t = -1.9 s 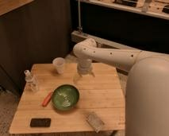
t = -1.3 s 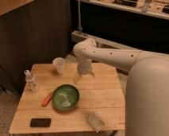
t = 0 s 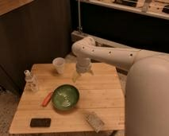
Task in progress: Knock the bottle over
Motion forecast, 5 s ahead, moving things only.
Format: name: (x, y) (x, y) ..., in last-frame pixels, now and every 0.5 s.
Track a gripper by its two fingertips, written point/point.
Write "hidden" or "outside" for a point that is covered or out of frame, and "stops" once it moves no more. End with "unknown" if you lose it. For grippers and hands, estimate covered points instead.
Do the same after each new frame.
robot's right gripper: (74, 81)/(90, 74) (73, 80)/(88, 73) (72, 79)/(87, 72) (71, 78)/(86, 70) (70, 77)/(85, 69) (70, 74)/(81, 68) (70, 72)/(75, 69) (66, 73)/(70, 70) (59, 75)/(63, 71) (50, 77)/(55, 72) (44, 76)/(48, 72)

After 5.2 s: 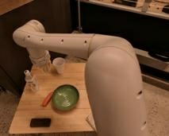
robot's right gripper: (44, 75)/(48, 70) (41, 73)/(44, 69) (38, 74)/(42, 69) (39, 71)/(43, 67) (37, 74)/(40, 69) (37, 73)/(40, 69) (36, 73)/(39, 68) (34, 72)/(37, 67) (35, 68)/(36, 67) (36, 63)/(36, 62) (30, 60)/(31, 59)

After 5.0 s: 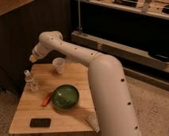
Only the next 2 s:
clear plastic bottle with white cap: (32, 81) (32, 81) (32, 81) (33, 81) (37, 81)
robot's right gripper: (30, 60)/(31, 59) (29, 62)/(29, 61) (26, 66)/(27, 66) (20, 72)/(20, 71) (28, 73)/(28, 73)

